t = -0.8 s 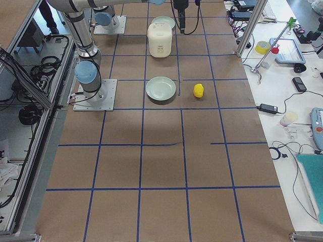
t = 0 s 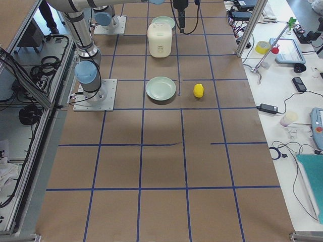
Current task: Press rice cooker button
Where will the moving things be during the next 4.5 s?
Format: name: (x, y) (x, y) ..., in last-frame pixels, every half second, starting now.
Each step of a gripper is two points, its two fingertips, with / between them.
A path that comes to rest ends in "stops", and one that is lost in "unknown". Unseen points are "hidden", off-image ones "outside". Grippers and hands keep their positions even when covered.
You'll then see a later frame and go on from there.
cream rice cooker lid: (160, 29) (160, 29) (160, 29) (160, 29) (160, 29) (160, 29) (160, 29) (160, 23) (160, 16) (160, 12)
black robot gripper: (182, 33)/(182, 33) (181, 33)/(181, 32) (179, 31)/(179, 30) (174, 27)/(174, 27) (168, 27)/(168, 26) (164, 31)/(164, 30) (160, 35)/(160, 34) (167, 33)/(167, 32) (176, 30)/(176, 29) (182, 28)/(182, 28)

